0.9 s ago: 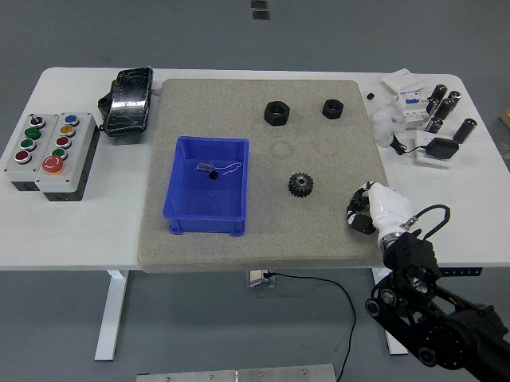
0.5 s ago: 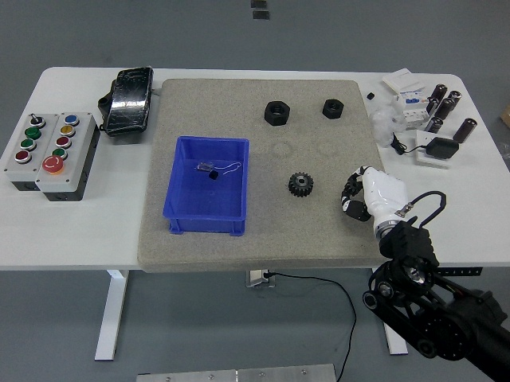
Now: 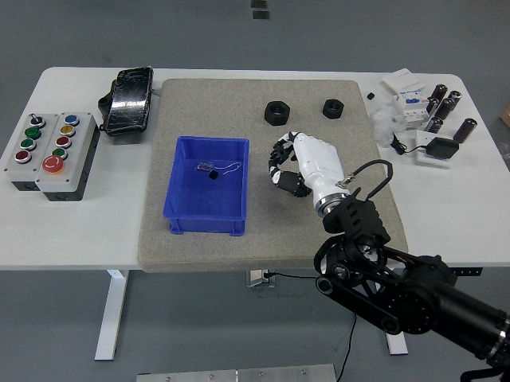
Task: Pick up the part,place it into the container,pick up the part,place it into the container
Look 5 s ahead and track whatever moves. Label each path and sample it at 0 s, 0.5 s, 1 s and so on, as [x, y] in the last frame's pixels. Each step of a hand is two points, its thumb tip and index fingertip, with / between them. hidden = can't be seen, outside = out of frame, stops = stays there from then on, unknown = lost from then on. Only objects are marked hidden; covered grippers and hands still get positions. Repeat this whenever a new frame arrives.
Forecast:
small black gear: [280, 155] [223, 176] [234, 201] [234, 201] [234, 201] [234, 201] [234, 201] [234, 201] hidden [216, 216] [214, 217]
large black gear: [300, 185] [300, 185] [300, 185] [300, 185] [300, 185] [300, 186] [287, 177] [250, 168] [223, 189] [200, 207] [186, 213]
white and black robot hand: [271, 163]/[275, 150] [219, 188]/[213, 174] [228, 174]/[232, 132] [263, 190]/[275, 153] [275, 199]/[293, 165] [279, 198]/[292, 174] [272, 184]/[277, 168] [236, 176]/[238, 157] [211, 194]/[210, 171] [215, 181]/[217, 150] [262, 150]/[273, 118]

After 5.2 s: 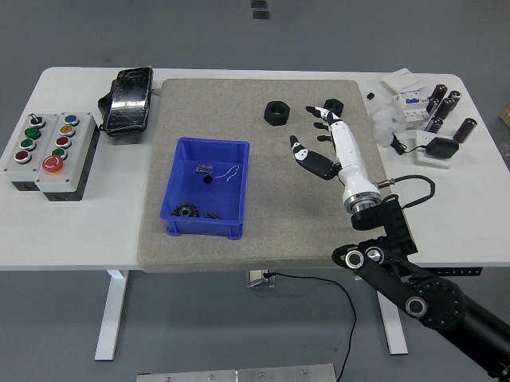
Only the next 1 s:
white and black robot hand: [292, 138]/[307, 108] [363, 138]/[376, 123] [426, 142]/[431, 111]

